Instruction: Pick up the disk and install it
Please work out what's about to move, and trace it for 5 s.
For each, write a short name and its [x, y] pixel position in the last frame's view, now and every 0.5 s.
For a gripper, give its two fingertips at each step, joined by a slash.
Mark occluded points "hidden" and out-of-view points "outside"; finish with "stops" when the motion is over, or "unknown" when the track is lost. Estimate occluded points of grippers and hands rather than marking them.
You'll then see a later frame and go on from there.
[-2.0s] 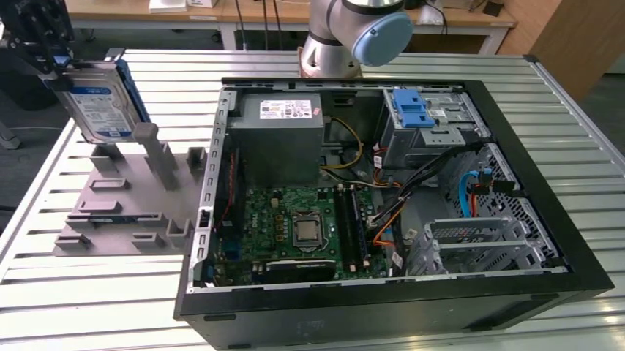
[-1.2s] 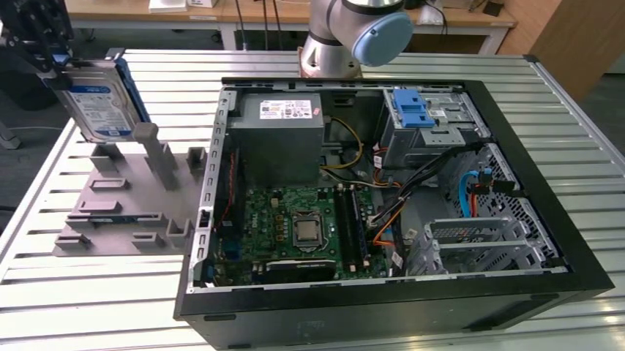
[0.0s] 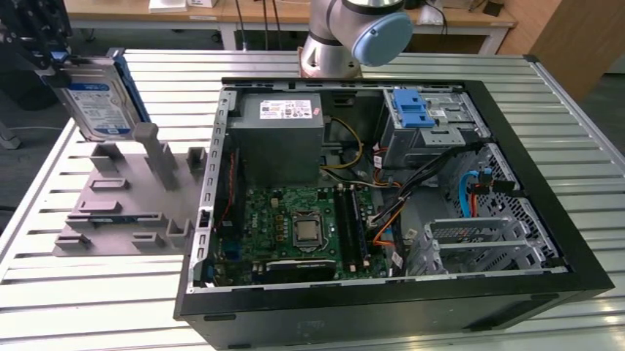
hard disk in blue caddy: [100, 98] [99, 98] [98, 97] [98, 96] [97, 94] [96, 93] [96, 92] stops
black robot gripper: [59, 84]/[63, 75] [57, 83]/[61, 74] [56, 81]/[60, 73] [56, 80]/[60, 71] [55, 79]/[59, 70] [54, 77]/[58, 68] [54, 76]/[58, 67] [53, 75]/[57, 66] stops

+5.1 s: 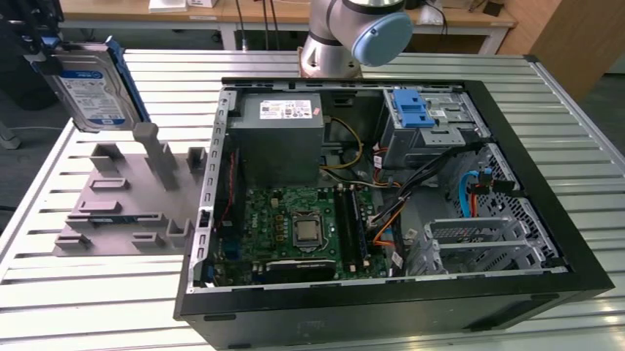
hard disk in blue caddy: [94, 87] [93, 86] [93, 85] [92, 84] [92, 83] [91, 82] [90, 81] [89, 79] [88, 77] stops
black robot gripper: [50, 71]/[54, 62] [49, 70]/[53, 61] [48, 69]/[52, 60] [48, 68]/[52, 59] [47, 66]/[51, 58] [45, 65]/[49, 56] [44, 63]/[48, 54] [43, 61]/[47, 53] [42, 59]/[46, 51] stops

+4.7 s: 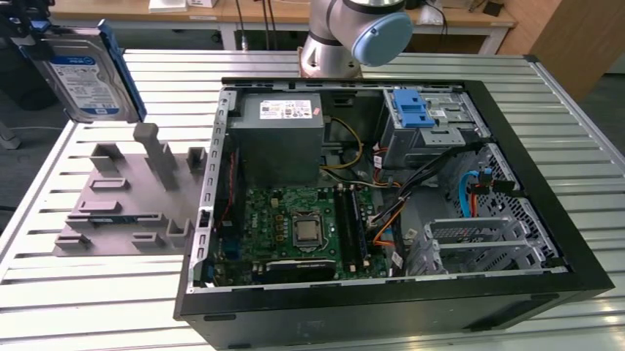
hard disk in blue caddy: [87, 75] [86, 74] [85, 72] [84, 70] [83, 68] [82, 67] [81, 66] [80, 64] [79, 62] stops
black robot gripper: [40, 57]/[44, 48] [39, 55]/[43, 46] [38, 53]/[41, 44] [36, 51]/[40, 42] [35, 49]/[39, 40] [34, 47]/[38, 38] [32, 45]/[36, 36] [31, 43]/[35, 34] [29, 41]/[34, 32] stops

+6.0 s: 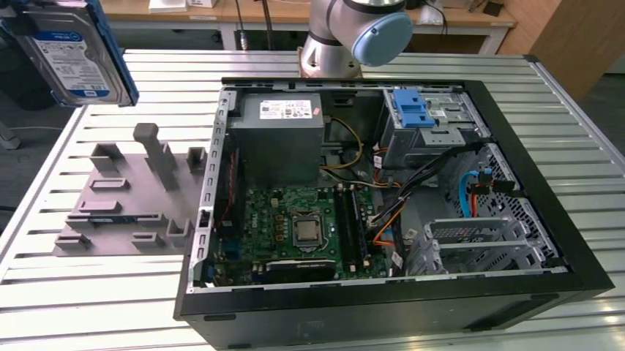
hard disk in blue caddy: [74, 55] [73, 53] [72, 52] [72, 50] [71, 48] [70, 47] [69, 46] [68, 45] [67, 43] stops
black robot gripper: [24, 32]/[29, 23] [23, 30]/[28, 22] [22, 29]/[27, 20] [21, 27]/[25, 18] [19, 25]/[24, 16] [19, 23]/[24, 14] [18, 21]/[22, 12] [16, 19]/[21, 10] [15, 17]/[20, 8] [13, 15]/[18, 7] [11, 13]/[16, 5]

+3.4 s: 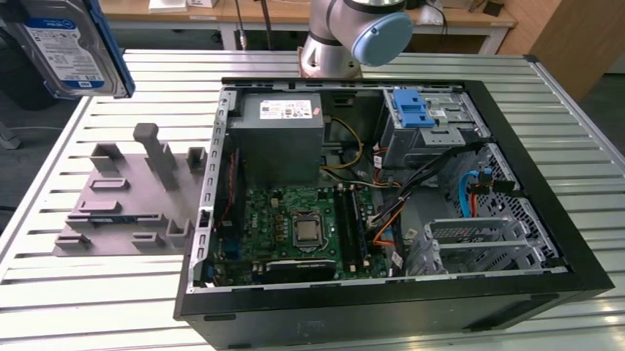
hard disk in blue caddy: [68, 45] [67, 43] [66, 42] [65, 40] [64, 38] [63, 35] stops
black robot gripper: [17, 20]/[22, 11] [15, 18]/[20, 9] [13, 16]/[18, 7] [12, 14]/[17, 5] [10, 12]/[15, 3] [8, 8]/[13, 1] [6, 6]/[11, 0] [6, 6]/[11, 0] [6, 6]/[11, 0] [6, 6]/[11, 0] outside

